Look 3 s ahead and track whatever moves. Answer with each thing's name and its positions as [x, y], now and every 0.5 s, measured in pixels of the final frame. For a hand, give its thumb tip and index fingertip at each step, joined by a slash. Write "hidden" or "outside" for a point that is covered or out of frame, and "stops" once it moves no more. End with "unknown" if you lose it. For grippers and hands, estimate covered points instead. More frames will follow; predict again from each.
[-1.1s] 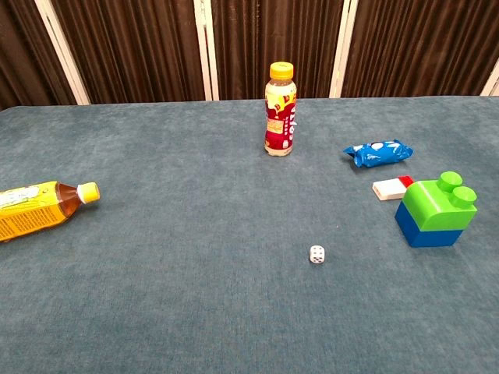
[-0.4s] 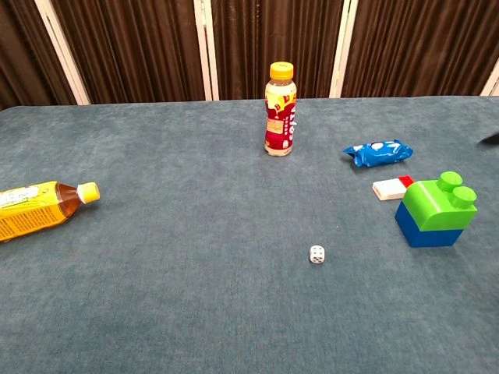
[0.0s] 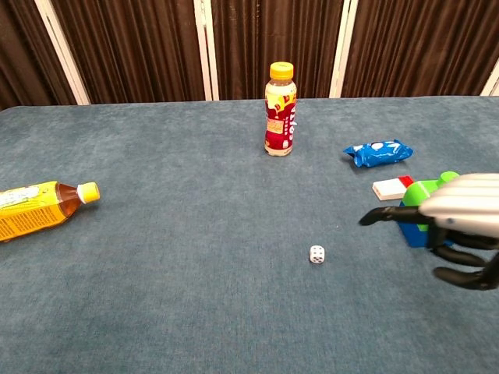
robot hand: [434, 272]/[359, 223] [395, 280]/[329, 237] [380, 291]/[319, 246] [373, 296]/[313, 251] [383, 305]/[319, 257] [395, 333]/[320, 288] [478, 224]/[396, 143]

